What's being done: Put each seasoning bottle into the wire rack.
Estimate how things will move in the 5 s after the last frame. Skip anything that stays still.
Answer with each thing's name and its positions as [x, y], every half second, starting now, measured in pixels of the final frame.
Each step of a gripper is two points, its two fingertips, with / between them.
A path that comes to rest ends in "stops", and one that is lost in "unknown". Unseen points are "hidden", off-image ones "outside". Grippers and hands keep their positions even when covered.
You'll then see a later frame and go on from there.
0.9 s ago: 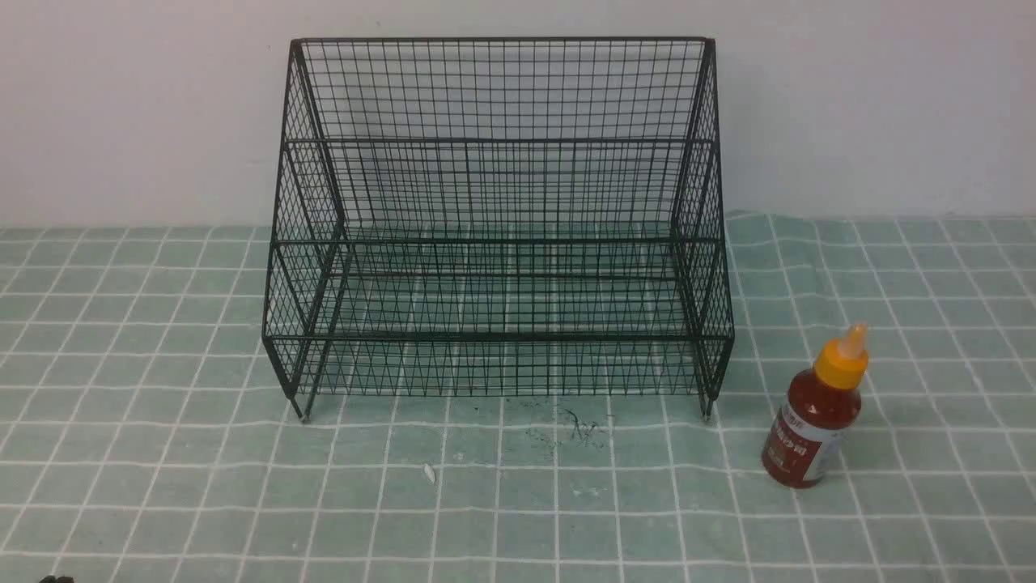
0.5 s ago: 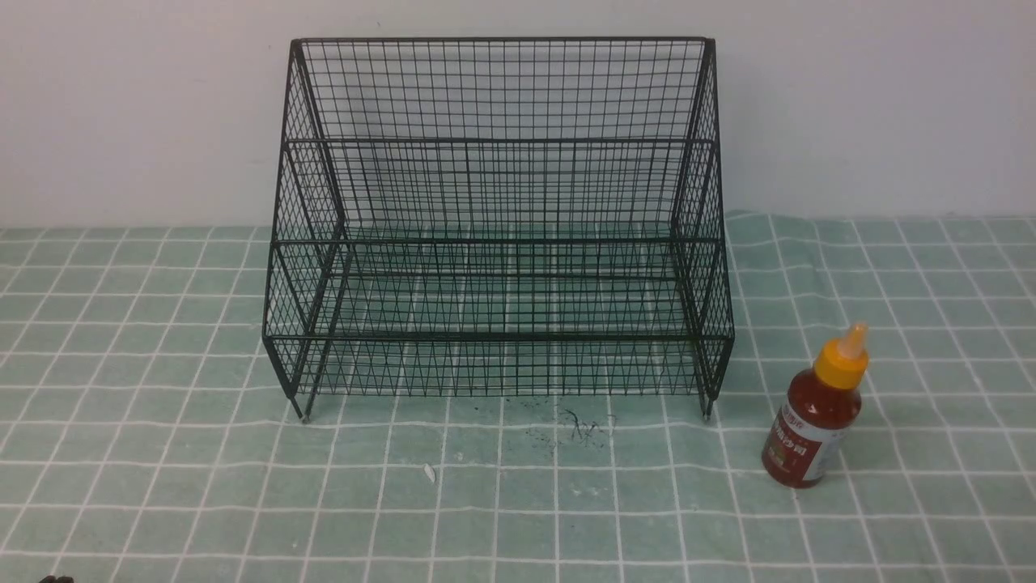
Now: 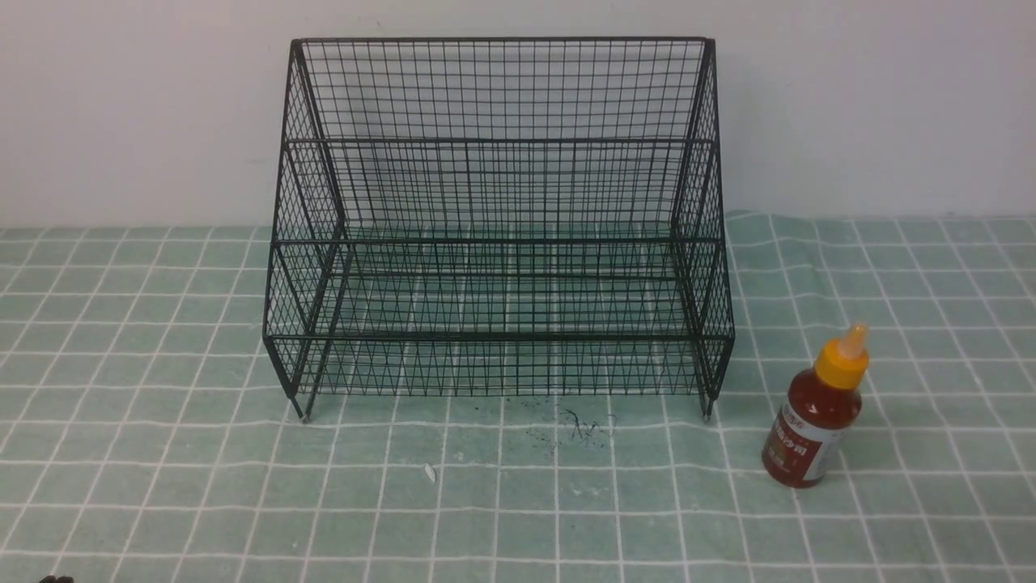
red sauce bottle with yellow cap: [816, 413] [816, 413] [816, 413] [816, 413] [818, 413] [890, 343] [756, 191] [651, 266] [631, 300] stops
robot's right gripper: outside outside outside [932, 304]/[957, 300] [807, 371]/[874, 359] [913, 319]/[959, 307] [766, 129]/[806, 120] [632, 218]/[665, 203] [610, 258]/[652, 239] [828, 0]/outside outside

